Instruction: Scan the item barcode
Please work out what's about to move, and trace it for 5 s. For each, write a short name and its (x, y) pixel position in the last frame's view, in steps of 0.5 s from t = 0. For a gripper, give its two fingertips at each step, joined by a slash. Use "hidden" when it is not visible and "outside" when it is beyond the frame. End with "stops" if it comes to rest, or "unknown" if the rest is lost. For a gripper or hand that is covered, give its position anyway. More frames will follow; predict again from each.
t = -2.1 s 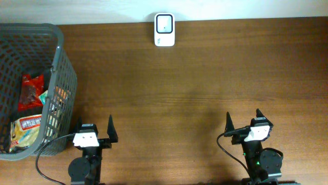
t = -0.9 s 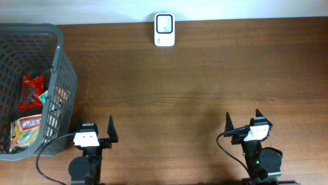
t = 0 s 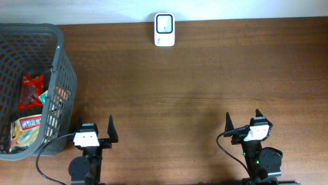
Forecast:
robot's left gripper: (82, 118)/(110, 116) (117, 116)/(141, 140) (91, 112)/(125, 135) (82, 93)/(117, 111) (70, 75)/(105, 80) outside/(24, 49) outside/(2, 78) (3, 120)/(20, 95) (26, 125)/(39, 105) (34, 126)/(43, 111) (39, 120)/(39, 120)

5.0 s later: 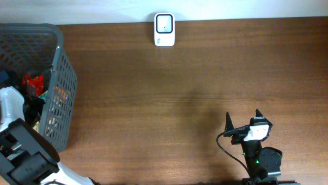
yellow snack bag: (30, 127) (34, 84) (92, 51) (174, 73) (184, 94) (187, 95) (191, 96) stops
robot's left gripper: (40, 120)/(40, 120) (1, 67)/(1, 67) (109, 51)/(109, 51) (174, 75)/(174, 75) (178, 88)/(197, 93) (146, 49)/(169, 50) outside (1, 91)/(16, 72) (33, 94)/(53, 80) (45, 100)/(58, 91) (54, 99)/(54, 99)

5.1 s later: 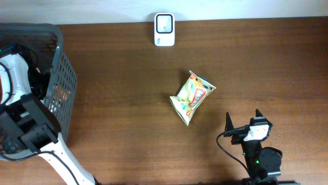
yellow snack bag: (193, 97) (193, 97) (193, 97) (193, 97) (196, 97) (200, 98) stops
teal tissue pack: (48, 104) (32, 67) (98, 56) (155, 80) (165, 97) (174, 103) stops
robot's left gripper: (55, 101)/(55, 101) (26, 67)/(26, 67) (102, 48)/(102, 48) (161, 77)/(161, 77) (169, 98)/(170, 98) (170, 86)/(182, 88) (84, 35)/(118, 31) outside/(14, 56) outside/(27, 66) (3, 82)/(26, 61) (26, 96)/(44, 80)

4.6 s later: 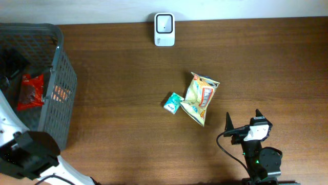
orange tissue pack: (60, 95) (60, 95) (60, 95) (60, 95) (60, 95) (60, 95) (58, 96) (55, 97) (34, 81) (86, 63) (154, 85)
robot's left gripper: (8, 85)/(28, 67) (30, 99)/(47, 83) (43, 99)/(58, 86) (35, 102)/(53, 88) (41, 113)/(58, 99) (42, 110)/(58, 95) (52, 100)/(62, 88) (60, 96)/(60, 96) (30, 84)/(31, 84) (74, 62)/(75, 62) (164, 86)/(164, 86)

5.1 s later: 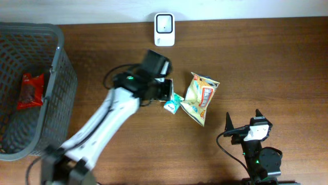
orange tissue pack: (166, 90) (164, 98) (162, 104) stops
red snack bag: (31, 92) (31, 92) (31, 92) hidden (31, 92) (31, 92) (32, 88) (58, 80) (99, 73) (141, 66) (176, 67)
robot's left gripper: (165, 91)/(165, 91) (159, 102)/(165, 103) (156, 90)/(176, 94) (66, 49)/(97, 39) outside/(14, 76) (18, 97)/(39, 86) (33, 101)/(45, 97) (30, 87)/(32, 87) (43, 71)/(45, 70) (135, 87)/(137, 87) (169, 89)/(171, 90)

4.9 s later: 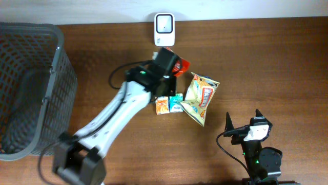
red snack bag: (175, 64) (181, 78) (186, 87) stops
robot's left gripper: (165, 86)/(167, 87) (166, 96)/(186, 100) (136, 70)/(167, 72) (107, 80)/(139, 78) (62, 69)/(79, 62) (63, 66)/(63, 66) (62, 62)/(62, 62) (63, 59)/(63, 59) (76, 76)/(104, 64) (122, 81)/(150, 81) (104, 78)/(134, 74)

